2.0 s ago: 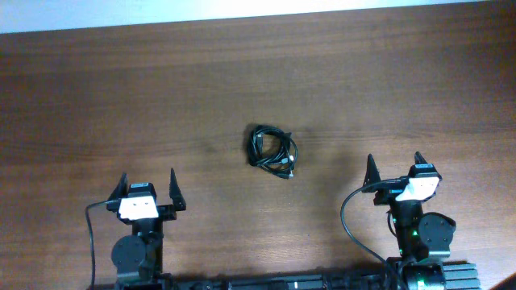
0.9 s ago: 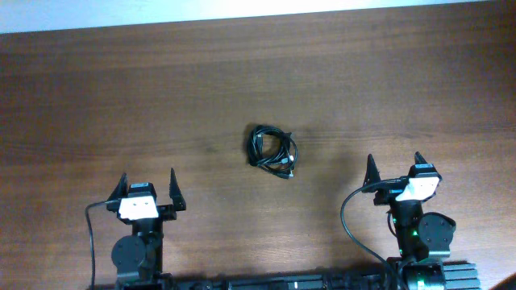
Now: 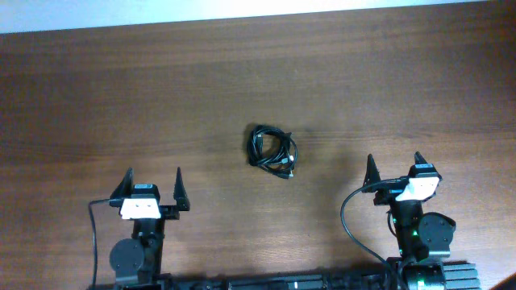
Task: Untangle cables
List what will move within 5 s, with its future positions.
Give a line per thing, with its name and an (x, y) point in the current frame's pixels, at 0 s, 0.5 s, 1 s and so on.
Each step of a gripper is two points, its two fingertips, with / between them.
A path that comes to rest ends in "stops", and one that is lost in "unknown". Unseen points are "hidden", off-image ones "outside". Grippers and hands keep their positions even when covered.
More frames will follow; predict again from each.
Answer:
black cable bundle: (272, 151) (272, 151) (272, 151) (272, 151) (272, 151) (240, 161) (246, 145) (250, 150) (255, 144) (255, 140) (253, 137)
robot's left gripper: (132, 169)/(178, 168) (121, 148)/(173, 153) (205, 110)/(244, 126) (233, 145)/(257, 145) (246, 154)/(260, 153) (224, 147)/(225, 147) (223, 141)/(223, 141) (229, 154)/(230, 154) (231, 136)/(232, 136) (232, 130)/(232, 130) (230, 129)/(230, 129)
robot's right gripper: (371, 156)/(413, 154) (371, 156)/(413, 154) (371, 156)/(413, 154) (371, 156)/(413, 154) (371, 156)/(413, 154) (371, 156)/(413, 154) (371, 156)/(413, 154) (371, 156)/(413, 154) (356, 160)/(386, 156) (353, 165)/(383, 169) (306, 149)/(324, 154)

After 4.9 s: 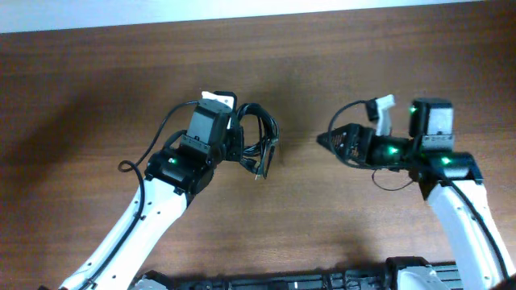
black cable bundle: (255, 139) (247, 129) (248, 127) (255, 127) (253, 120) (248, 132) (257, 138) (252, 130) (235, 120) (230, 119) (244, 130)
robot's left gripper: (231, 130)/(231, 130) (221, 125)/(221, 125) (204, 130)/(205, 130) (240, 126)/(240, 126) (240, 130)/(240, 130) (240, 141)/(240, 141) (230, 140)/(230, 140) (251, 144)/(251, 144) (220, 127)/(220, 127) (217, 125)/(217, 125) (216, 134)/(216, 134)
robot's right gripper: (319, 140)/(335, 147) (270, 152)/(293, 144) (246, 151)/(247, 151) (261, 131)/(261, 131) (266, 125)/(287, 125) (279, 149)/(279, 149) (265, 161)/(265, 161) (269, 124)/(269, 124) (265, 153)/(289, 136) (262, 134)/(264, 131) (260, 149)/(260, 149)

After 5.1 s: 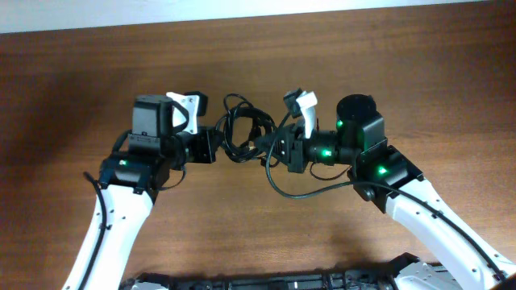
black cable bundle: (247, 132) (253, 129) (247, 117) (232, 114) (233, 118) (235, 115) (237, 133) (239, 151) (250, 152) (254, 154) (254, 156)
robot's left gripper: (221, 136)/(221, 136) (236, 141)/(236, 141) (247, 126)/(247, 126) (225, 117)/(225, 117) (224, 129)/(224, 129) (221, 126)/(221, 126) (202, 143)/(202, 143) (222, 152)/(222, 152) (216, 145)/(242, 121) (229, 128)/(247, 161) (232, 134)/(252, 176)
robot's right gripper: (257, 143)/(257, 143) (257, 110)/(257, 110) (251, 121)/(259, 119) (272, 147)/(285, 139) (230, 142)/(254, 134) (259, 109)/(260, 109) (248, 130)/(262, 148) (242, 134)/(250, 149) (245, 147)/(246, 148) (255, 156)/(256, 157) (256, 154)/(256, 154)

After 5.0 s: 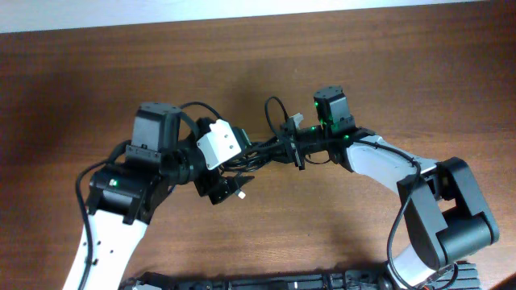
black cable bundle: (254, 156) (249, 153) (218, 142) (231, 143) (228, 143) (225, 128) (276, 136) (276, 133) (266, 116) (265, 110) (258, 113)
robot's left gripper: (232, 134)/(252, 176) (248, 160)/(248, 160) (217, 132)/(218, 132) (231, 134)/(233, 134) (227, 133)/(229, 133) (230, 99)/(232, 99) (277, 129)/(277, 130) (278, 129)/(279, 131) (233, 91)/(259, 103) (247, 101)/(266, 91) (263, 128)/(277, 113)
robot's right gripper: (256, 154)/(256, 154) (256, 148)/(258, 152) (252, 141)/(262, 145) (230, 151)/(244, 148) (234, 150)/(234, 150) (286, 158)/(295, 160) (300, 140)/(295, 119) (279, 130)/(279, 129) (288, 108)/(288, 109) (271, 112)/(271, 113) (268, 118)/(268, 120)

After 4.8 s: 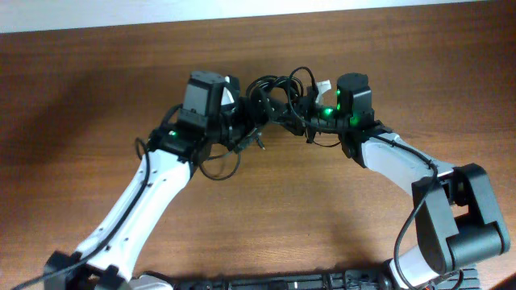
black cable bundle: (264, 110) (249, 118) (230, 142) (231, 151) (238, 151) (242, 150) (238, 144) (252, 148) (272, 154) (274, 148) (277, 142)
robot's left gripper: (260, 130)/(284, 106) (260, 111)/(260, 111) (216, 152)/(217, 152) (220, 154)/(220, 154) (239, 161)/(240, 161) (232, 148)/(232, 148) (216, 145)/(217, 145) (234, 149)/(235, 149) (245, 156)/(245, 156) (241, 136)/(242, 136) (235, 134)/(236, 133)
robot's right gripper: (270, 113)/(270, 115) (265, 116)/(274, 132) (322, 124)/(340, 133) (260, 152)/(280, 127) (256, 155)/(270, 136) (297, 134)/(298, 133) (288, 139)/(309, 129) (277, 128)/(308, 117) (352, 120)/(388, 129) (335, 124)/(369, 129) (288, 124)/(315, 115)

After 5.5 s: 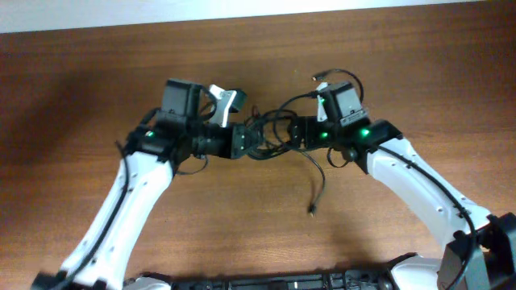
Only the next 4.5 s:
black cable bundle: (280, 135) (321, 127) (331, 127) (331, 129) (322, 135) (311, 142) (300, 150) (266, 171) (258, 176) (258, 175)
robot's left gripper: (259, 140)/(260, 140) (211, 133)/(240, 139) (204, 131)/(240, 138) (203, 130)/(239, 137) (179, 126)/(216, 121) (179, 126)/(216, 122) (179, 128)/(216, 123) (179, 133)/(215, 127) (175, 135)/(212, 126) (173, 138)/(210, 129)
robot's right gripper: (294, 129)/(330, 128) (368, 124)/(403, 139) (321, 123)/(349, 120) (296, 142)/(301, 140) (261, 151)/(283, 136) (354, 105)/(354, 105) (337, 118)/(337, 118) (279, 144)/(295, 142) (238, 159)/(259, 163) (235, 156)/(247, 162)

